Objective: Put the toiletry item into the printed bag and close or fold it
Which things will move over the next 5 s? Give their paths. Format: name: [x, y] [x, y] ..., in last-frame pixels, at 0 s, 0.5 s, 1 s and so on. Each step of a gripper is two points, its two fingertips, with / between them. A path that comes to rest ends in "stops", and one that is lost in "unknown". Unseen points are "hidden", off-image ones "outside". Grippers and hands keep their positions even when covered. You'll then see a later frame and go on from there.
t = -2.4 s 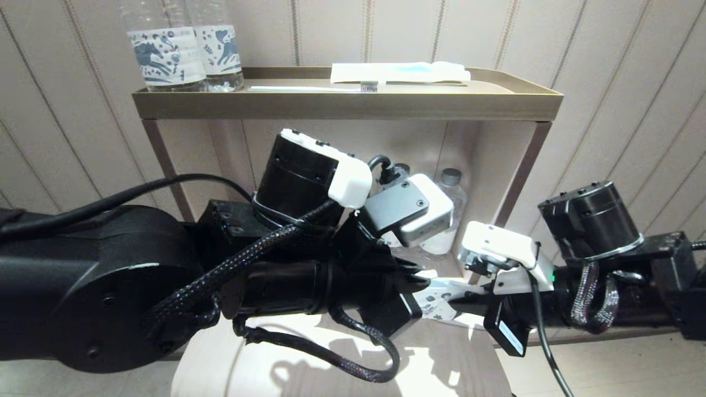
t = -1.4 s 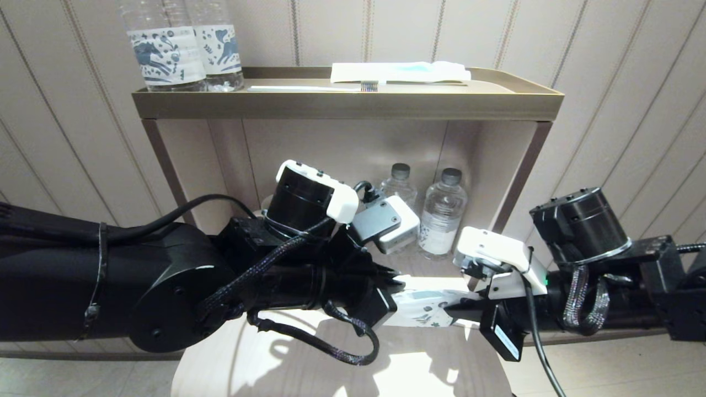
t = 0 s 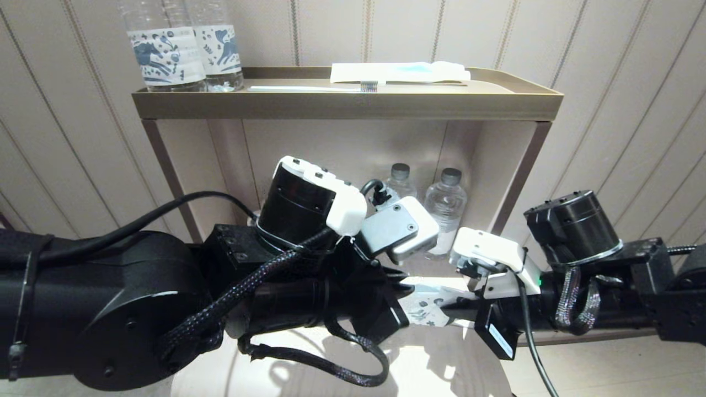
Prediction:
robot's left gripper: [409, 278]/[411, 282] [415, 292]/[418, 296] [417, 275]/[420, 280] [416, 291]/[418, 295] [417, 289]/[419, 293] [421, 276]/[423, 281] [420, 282]/[422, 287] [415, 290]/[417, 295] [410, 295]/[412, 299] [401, 268]/[420, 314] [352, 230]/[382, 297]

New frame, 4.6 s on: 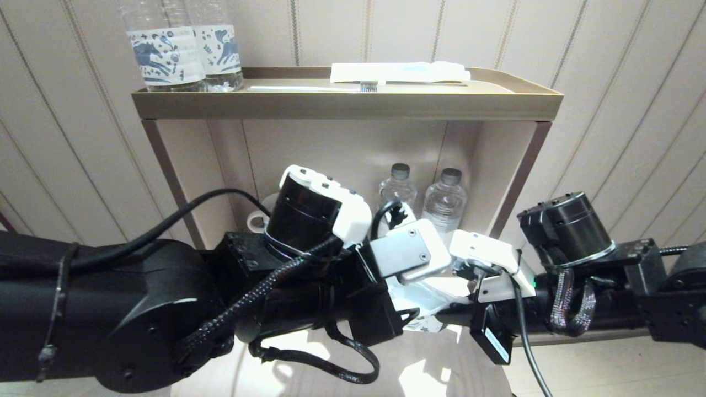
robot's left gripper: [396, 256]/[419, 307] [332, 237]/[362, 305] [296, 259]/[324, 331] [311, 250]/[341, 319] [312, 259]/[340, 327] [316, 265]/[338, 317] [325, 294]/[326, 295] [324, 299]/[325, 300] [324, 298]/[325, 300] [324, 294]/[325, 296] [328, 281]/[329, 283]
robot's right gripper: [436, 313]/[437, 311] [435, 312]/[436, 310] [436, 306]/[437, 304] [435, 305]/[436, 303] [433, 303]/[433, 301] [433, 303]/[433, 301] [432, 303]/[433, 301] [430, 307]/[433, 296] [432, 324]/[445, 283] [475, 346]/[490, 285] [539, 345]/[583, 318]

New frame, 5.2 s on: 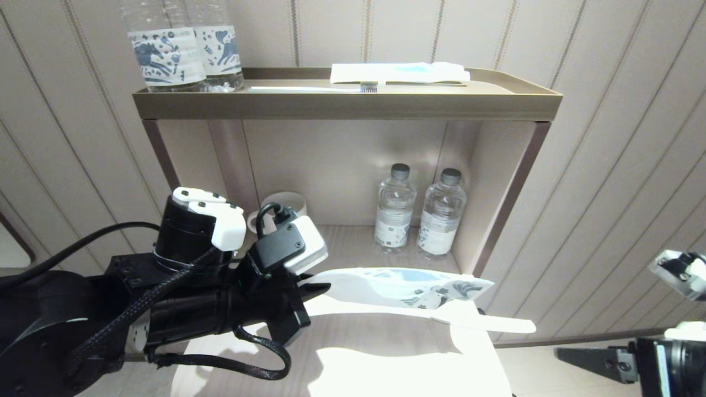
white bag with blue print: [395, 288] [394, 289] [394, 291] [396, 290] [397, 294] [397, 297] [396, 301] [396, 304] stops
white plastic comb: [483, 321] [483, 321] [483, 321] [483, 321] [483, 321] [483, 321] [483, 321] [483, 321] [483, 321] [489, 328] [501, 336]
robot's left gripper: [329, 282]/[330, 283] [331, 283]/[332, 284] [332, 286]/[333, 287] [336, 285]/[337, 286] [339, 289]/[339, 291] [338, 290]/[339, 291] [339, 294]/[339, 295] [340, 295]/[340, 296] stops
robot's right gripper: [553, 348]/[606, 346] [552, 360]/outside [542, 358]/outside [521, 334]/[576, 384] [505, 320]/[554, 369] [490, 298]/[533, 343] [482, 294]/[523, 337] [479, 293]/[520, 336] [480, 298]/[521, 339] [495, 313]/[498, 316] [501, 311]/[502, 312]

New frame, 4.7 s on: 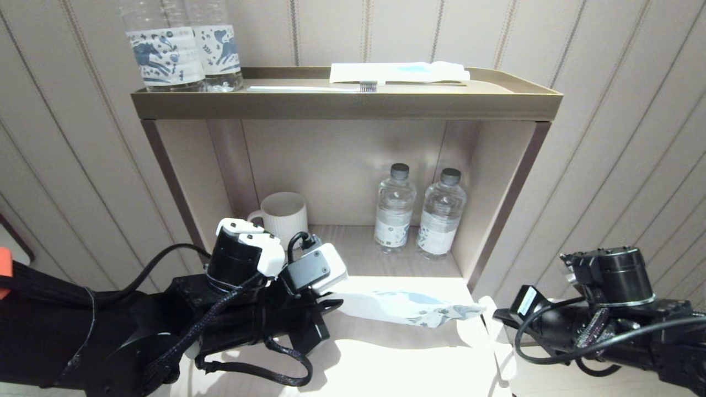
white bag with blue print: [397, 307] [398, 308] [400, 307] [404, 269] [404, 272] [404, 273] [402, 268] [400, 261] stops
white plastic comb: [498, 337] [505, 335] [534, 321] [560, 327] [492, 312] [465, 309] [454, 295] [447, 276] [452, 262] [452, 264] [441, 270]
robot's left gripper: [342, 297]/[342, 299] [343, 298]/[343, 299] [343, 295]/[344, 296] [351, 267]/[352, 269] [352, 269]/[353, 270] [352, 270]/[353, 271] [352, 269]/[352, 270] [351, 266]/[352, 267] [351, 258]/[352, 259] stops
robot's right gripper: [497, 315]/[498, 316] [502, 310]/[504, 311] [522, 285]/[523, 287] [523, 279]/[525, 281] [451, 274]/[454, 276] [434, 284]/[436, 285] [438, 266]/[439, 267] [430, 258]/[432, 259] [437, 243]/[439, 244] [437, 245]/[439, 247] [429, 254]/[431, 256]

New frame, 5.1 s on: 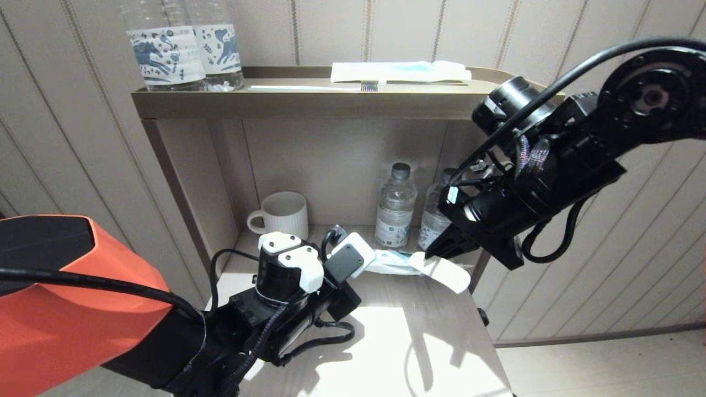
white bag with blue print: [400, 262] [400, 262] [400, 262] [400, 262] [400, 262] [402, 260] [408, 264] [415, 272] [419, 280] [410, 285] [407, 284]
white plastic comb: [439, 271] [448, 271] [455, 272] [448, 278] [437, 277] [429, 270] [433, 273] [446, 279] [445, 288] [433, 291] [424, 285]
robot's left gripper: [352, 258]/[353, 259] [352, 258]/[353, 259] [352, 259]/[353, 260] [352, 259]/[353, 260] [352, 259]/[353, 260] [352, 258]/[353, 259] [366, 273]/[367, 274] [376, 285]/[377, 286] [385, 297]/[385, 298] [372, 311]/[373, 312] [359, 300]/[360, 301]
robot's right gripper: [428, 254]/[430, 256] [433, 247]/[435, 248] [440, 253]/[442, 255] [435, 260]/[437, 261] [426, 261]/[427, 263] [423, 254]/[424, 256] [431, 256]/[432, 257] [445, 263]/[447, 264] [446, 260]/[448, 261] [428, 264]/[430, 265] [419, 264]/[421, 265]

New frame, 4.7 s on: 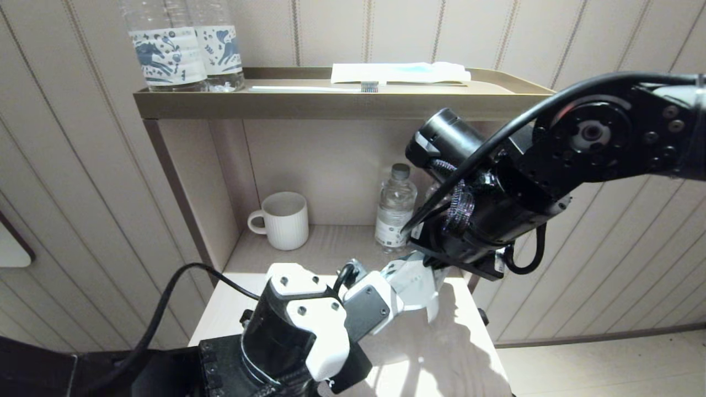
white bag with blue print: [406, 287] [408, 283] [410, 283] [402, 290] [393, 292] [391, 274] [391, 266] [387, 273] [384, 279] [385, 292] [385, 296]
robot's left gripper: [359, 306]/[360, 308] [364, 304]/[365, 306] [365, 315]/[366, 317] [351, 306]/[352, 307] [335, 287]/[336, 289] [334, 277]/[336, 278] [321, 270]/[322, 271] [316, 266]/[318, 267] [316, 279]/[317, 280] [319, 293]/[320, 294] [318, 296]/[319, 297]
robot's right gripper: [427, 262]/[430, 263] [413, 262]/[423, 266] [395, 252]/[439, 268] [403, 238]/[467, 260] [428, 270]/[502, 278] [440, 292]/[494, 261] [485, 284]/[510, 248] [500, 276]/[505, 266] [491, 315]/[504, 265] [456, 327]/[466, 261] [441, 329]/[443, 257]

